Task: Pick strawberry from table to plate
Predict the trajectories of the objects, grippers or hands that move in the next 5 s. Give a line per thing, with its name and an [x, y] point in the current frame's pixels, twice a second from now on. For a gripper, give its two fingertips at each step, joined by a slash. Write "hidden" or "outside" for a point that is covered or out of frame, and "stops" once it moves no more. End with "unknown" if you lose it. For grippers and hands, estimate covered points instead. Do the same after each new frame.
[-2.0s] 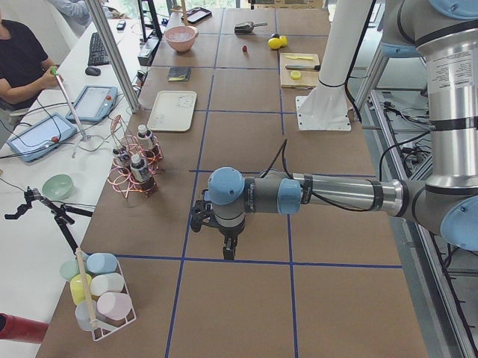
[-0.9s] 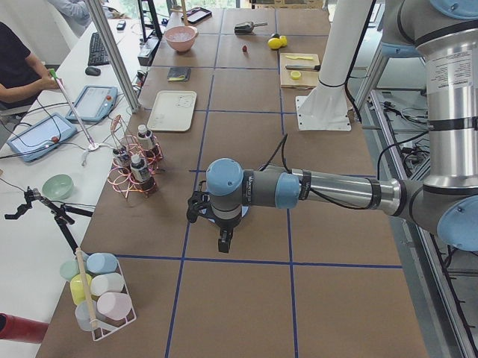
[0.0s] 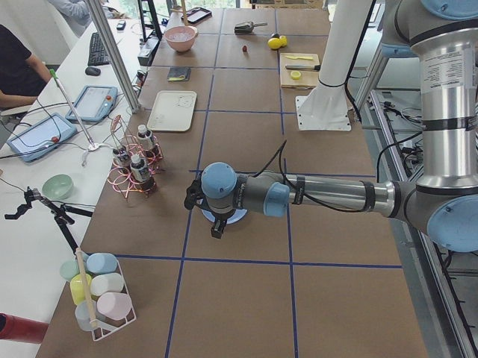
blue plate: [225, 208] [225, 206] [225, 204] [225, 202] [226, 200] [227, 195] [235, 163] [243, 130] [249, 103] stops
robot's left gripper: [221, 232]/[230, 207] [220, 231]/[228, 210] [218, 234]/[223, 214] [218, 232]/[223, 215] [222, 229]/[225, 218] [225, 216]/[226, 213] [227, 172]/[227, 171] [240, 127]/[239, 126] [250, 119]/[250, 118] [248, 122]/[248, 121] [247, 122]/[247, 121]

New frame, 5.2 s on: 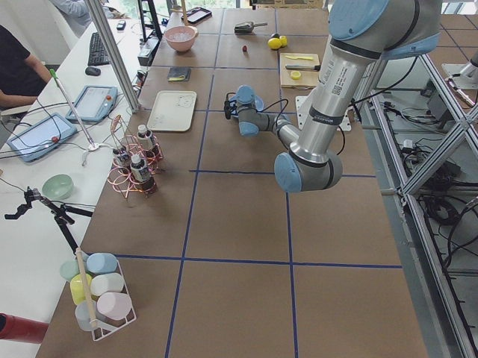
red strawberry: [245, 48] [245, 48] [245, 48] [245, 48] [245, 48] [245, 48] [245, 48] [245, 48] [245, 52] [245, 61] [245, 72]
robot's left gripper: [247, 121]/[247, 120] [244, 121]/[244, 120] [243, 123]/[243, 122] [242, 123]/[241, 116] [242, 117]/[241, 102] [245, 118]/[243, 100] [245, 116]/[243, 98] [246, 116]/[243, 98] [245, 116]/[243, 98] [245, 115]/[243, 97] [241, 123]/[239, 105]
robot's right gripper: [253, 12]/[250, 8] [253, 12]/[250, 8] [253, 12]/[250, 9] [252, 15]/[250, 11] [250, 25]/[250, 20] [247, 39]/[246, 33] [243, 50]/[243, 44] [243, 53]/[243, 48] [243, 53]/[243, 51] [243, 53]/[243, 52] [244, 74]/[245, 73]

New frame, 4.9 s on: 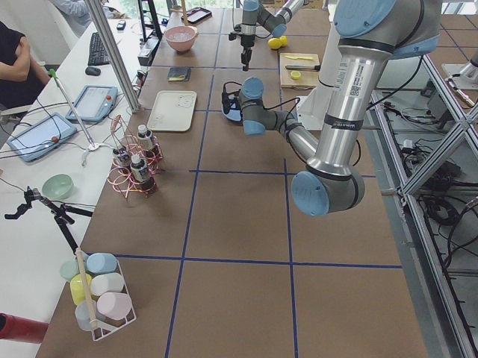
red strawberry: [245, 68] [246, 83] hidden hidden hidden hidden hidden hidden [240, 108] stops
robot's left gripper: [242, 121]/[240, 102] [236, 136]/[236, 118] [236, 139]/[236, 120] [236, 140]/[236, 121] [236, 141]/[236, 122] [236, 141]/[236, 122] [236, 141]/[236, 122] [236, 148]/[237, 130] [223, 180]/[229, 161] [217, 219]/[229, 199] [224, 232]/[234, 209]
robot's right gripper: [243, 70]/[244, 69] [242, 95]/[244, 93] [236, 107]/[238, 105] [237, 112]/[239, 109] [237, 112]/[240, 109] [238, 112]/[240, 109] [237, 111]/[241, 106] [238, 93]/[244, 85] [240, 55]/[242, 48] [238, 24]/[237, 18] [241, 10]/[239, 5]

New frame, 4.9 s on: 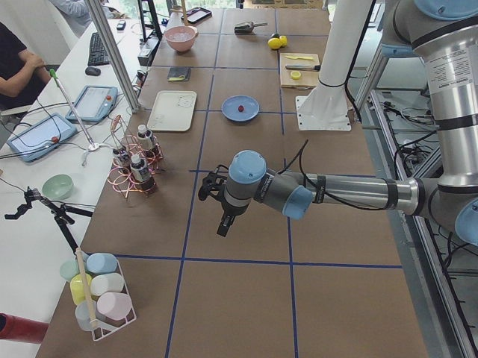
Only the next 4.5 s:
robot's left gripper: [222, 232]/[233, 209] [231, 233]/[241, 210] [236, 238]/[244, 214] [243, 245]/[248, 219] [239, 246]/[243, 220] [230, 245]/[235, 219] [225, 244]/[230, 217] [225, 256]/[233, 230] stops

